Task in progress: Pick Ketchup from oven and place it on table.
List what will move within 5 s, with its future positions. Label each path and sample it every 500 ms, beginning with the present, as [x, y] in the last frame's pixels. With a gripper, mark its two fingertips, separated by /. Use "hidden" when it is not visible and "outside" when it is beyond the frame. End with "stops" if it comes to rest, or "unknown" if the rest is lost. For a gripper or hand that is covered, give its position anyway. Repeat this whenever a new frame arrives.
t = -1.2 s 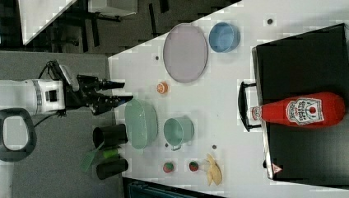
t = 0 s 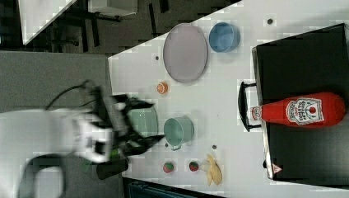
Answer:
red plush ketchup bottle: [302, 110] [302, 110] [302, 110] [301, 110] [282, 106] [221, 95] [161, 84] [171, 93] [197, 104] [210, 104] [215, 104]
black robot gripper: [154, 104]/[165, 136] [226, 104]/[232, 142] [282, 103]/[284, 143] [285, 101]/[288, 132] [270, 97]/[273, 120] [213, 89]/[222, 109] [156, 80]/[170, 97] [169, 89]/[181, 104] [193, 97]/[203, 111] [195, 91]/[207, 108] [179, 89]/[191, 108]

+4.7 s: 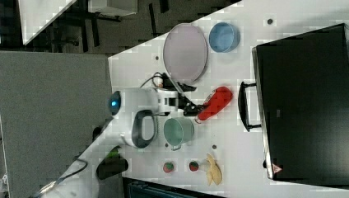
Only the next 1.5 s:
black robot gripper: [196, 89]/[208, 106] [166, 90]/[178, 110] [135, 92]/[147, 113] [109, 93]/[121, 117]

